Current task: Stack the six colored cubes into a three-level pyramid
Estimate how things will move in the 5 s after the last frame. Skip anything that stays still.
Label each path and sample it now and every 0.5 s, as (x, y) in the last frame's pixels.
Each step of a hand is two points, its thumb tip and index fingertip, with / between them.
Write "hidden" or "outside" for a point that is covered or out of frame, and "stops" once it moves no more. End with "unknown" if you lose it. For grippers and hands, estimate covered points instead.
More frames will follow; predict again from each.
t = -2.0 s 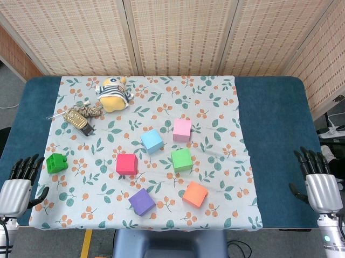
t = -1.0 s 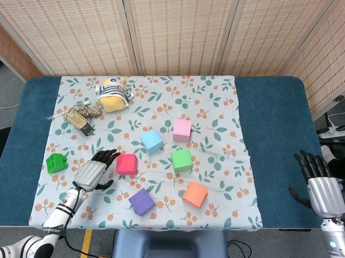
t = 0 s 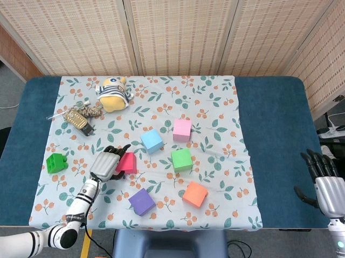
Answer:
red cube: (126, 163) (143, 162) (152, 162) (149, 163) stops
left robot hand: (123, 172)/(130, 145) (139, 172)/(147, 144) (149, 171)/(159, 145) (146, 172)/(155, 145) (144, 172)/(154, 146) (144, 173)/(154, 147) (140, 173)/(150, 147) (116, 168)/(123, 140) (75, 174)/(73, 145) (64, 177)/(62, 147) (63, 176)/(60, 146)
right robot hand: (295, 187)/(301, 153) (294, 187)/(300, 153) (294, 188)/(299, 153) (293, 187)/(298, 153) (292, 188)/(297, 154) (292, 188)/(297, 154) (292, 188)/(297, 154) (283, 185)/(285, 152) (248, 172)/(241, 141) (212, 167)/(202, 137) (191, 169)/(182, 143)

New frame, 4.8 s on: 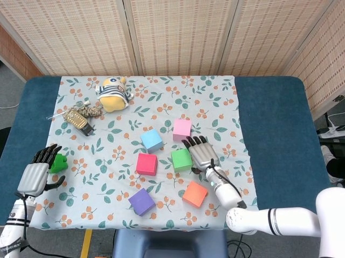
green cube: (182, 160) (182, 161) (177, 162) (168, 164) (164, 164) stops
right robot hand: (192, 169)/(183, 141) (188, 169)/(181, 147) (183, 171)/(177, 148) (174, 174)/(170, 151) (169, 174)/(165, 150) (168, 174)/(165, 151) (167, 174)/(163, 144) (175, 176)/(164, 147) (194, 192)/(175, 171) (196, 196)/(181, 179) (199, 197)/(185, 180)

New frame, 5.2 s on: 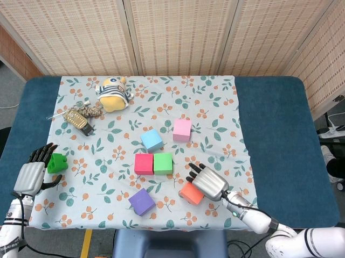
orange cube: (192, 192) (203, 170) (194, 160) (187, 160) (185, 162) (183, 163) stops
right robot hand: (199, 197)/(187, 178) (212, 178)/(205, 156) (202, 169)/(198, 146) (194, 170)/(192, 145) (192, 172)/(190, 147) (188, 172)/(187, 149) (187, 172)/(187, 147) (189, 170)/(188, 143) (199, 173)/(195, 148) (208, 181)/(201, 163) (203, 185)/(196, 166)

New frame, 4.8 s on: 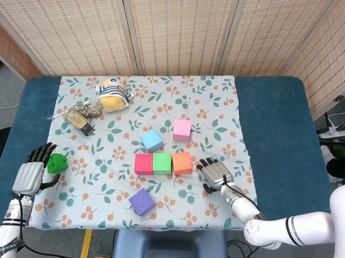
left robot hand: (59, 174)/(56, 145) (58, 174)/(56, 145) (58, 174)/(55, 145) (58, 174)/(55, 145) (61, 175)/(58, 146) (67, 177)/(66, 148) (66, 175)/(64, 146) (60, 171)/(57, 143) (56, 170)/(52, 141) (57, 171)/(53, 142) (60, 171)/(57, 143)
right robot hand: (204, 185)/(197, 166) (201, 186)/(194, 167) (199, 187)/(191, 167) (201, 187)/(193, 166) (206, 185)/(196, 164) (207, 170)/(198, 144) (189, 151)/(179, 123) (165, 148)/(152, 121) (157, 150)/(146, 128) (156, 144)/(145, 121) (161, 141)/(147, 120)

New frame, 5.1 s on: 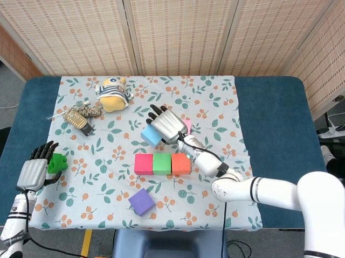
light blue cube: (153, 135) (155, 152) (156, 157) (155, 157) (153, 158) stops
right robot hand: (162, 141)/(147, 120) (165, 155)/(142, 148) (167, 159)/(143, 154) (167, 158)/(143, 154) (165, 158)/(140, 153) (171, 145)/(143, 130) (192, 130)/(166, 107) (195, 130)/(174, 111) (193, 133)/(170, 119) (191, 135)/(169, 125) (190, 134)/(169, 123)

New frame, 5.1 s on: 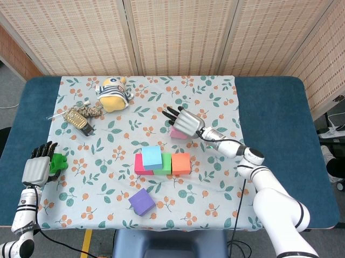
pink cube: (180, 128) (176, 134) (175, 148) (175, 156) (175, 157) stops
right robot hand: (189, 133)/(169, 122) (187, 138)/(167, 127) (186, 151)/(164, 143) (186, 159)/(163, 153) (186, 161)/(162, 155) (185, 162)/(162, 156) (184, 162)/(161, 156) (185, 162)/(162, 157) (184, 162)/(161, 156) (184, 160)/(160, 149) (178, 175)/(150, 166)

